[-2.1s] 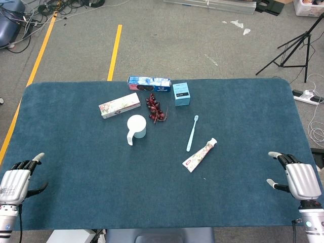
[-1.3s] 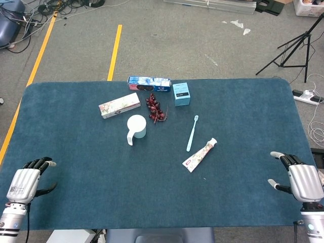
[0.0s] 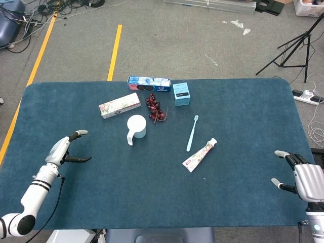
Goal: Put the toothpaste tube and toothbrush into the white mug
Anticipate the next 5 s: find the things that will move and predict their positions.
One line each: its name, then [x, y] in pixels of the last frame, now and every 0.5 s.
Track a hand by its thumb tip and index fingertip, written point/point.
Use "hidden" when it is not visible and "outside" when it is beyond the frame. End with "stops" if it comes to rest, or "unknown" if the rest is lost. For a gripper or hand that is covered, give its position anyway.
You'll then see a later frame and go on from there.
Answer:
white mug: [137, 127] [137, 127] [137, 127] [137, 127] [137, 127] [137, 127] [137, 127] [138, 128] [142, 130] [145, 131] [148, 132]
left robot hand: [92, 157]/[88, 132] [101, 149]/[94, 125] [110, 141]/[101, 118] [119, 139]/[110, 117] [127, 139]/[119, 118] [132, 141]/[125, 120] [135, 142]/[128, 123] [137, 145]/[130, 125] [139, 147]/[134, 127] [141, 149]/[137, 130] [144, 152]/[140, 132]

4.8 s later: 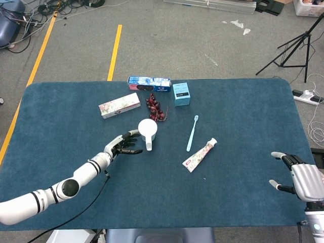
left robot hand: [143, 151]/[140, 131] [145, 153]/[141, 133] [142, 153]/[139, 133] [137, 152]/[134, 130] [118, 155]/[113, 127] [89, 173]/[89, 142] [68, 189]/[69, 163] [57, 195]/[56, 171] [50, 194]/[47, 170] [38, 191]/[33, 167] [30, 188]/[23, 165]
right robot hand: [269, 180]/[271, 153] [269, 180]/[271, 153] [269, 181]/[271, 153] [269, 181]/[271, 154] [268, 180]/[269, 154] [263, 178]/[262, 152] [249, 169]/[244, 145] [229, 157]/[220, 134] [204, 146]/[192, 129] [187, 137]/[174, 123] [173, 136]/[160, 122]

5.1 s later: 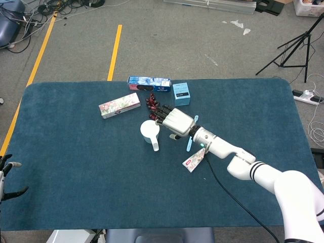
white mug: [150, 133] [150, 133] [150, 133] [150, 133] [150, 133] [152, 133] [156, 133] [159, 136] [161, 154] [167, 172] [172, 175]
left robot hand: [28, 187]/[21, 165] [24, 186]/[16, 165] [22, 187]/[14, 165] [22, 187]/[14, 166] [23, 187]/[15, 166] [24, 188]/[17, 166] [27, 189]/[20, 167] [31, 190]/[25, 168] stops
right robot hand: [170, 136]/[156, 123] [163, 137]/[150, 126] [158, 138]/[146, 128] [156, 137]/[150, 132] [156, 136]/[153, 134] [158, 136]/[155, 134] [162, 136]/[159, 134] [166, 139]/[163, 136] [171, 157]/[167, 155] [177, 177]/[173, 175] [182, 180]/[178, 178]

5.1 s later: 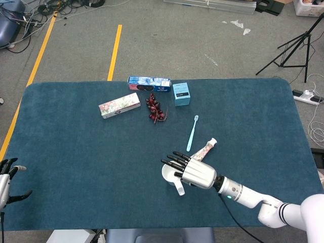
white mug: [173, 175] [176, 179] [181, 180] stops
right robot hand: [183, 180]/[179, 179] [187, 184]/[182, 181] [192, 186]/[183, 180] [196, 186]/[181, 176] [206, 165]/[192, 150] [213, 150]/[201, 135] [213, 150]/[200, 135] [211, 152]/[200, 137] [209, 151]/[202, 142] [208, 150]/[204, 143] [207, 150]/[202, 143]

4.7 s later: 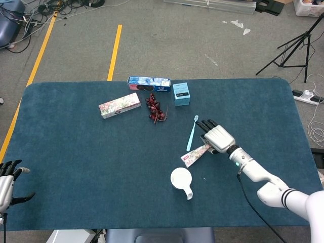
floral toothpaste tube: [199, 152] [199, 149] [198, 149] [195, 154] [193, 164] [189, 174] [189, 175] [187, 176] [185, 175] [183, 176] [179, 178]
right robot hand: [209, 149]/[205, 142] [205, 150]/[200, 143] [203, 153]/[197, 144] [202, 159]/[195, 149] [200, 170]/[192, 158] [195, 180]/[187, 169] [194, 180]/[186, 169] [192, 180]/[184, 170] [190, 179]/[181, 170] [187, 180]/[177, 171] [187, 181]/[176, 171]

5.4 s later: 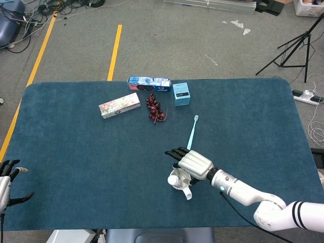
right robot hand: [187, 182]/[175, 171] [188, 182]/[175, 171] [194, 169]/[187, 160] [200, 152]/[195, 144] [201, 148]/[191, 133] [197, 147]/[183, 127] [191, 147]/[176, 126] [185, 147]/[170, 127] [182, 146]/[172, 130] [183, 145]/[178, 135] [184, 145]/[180, 138]

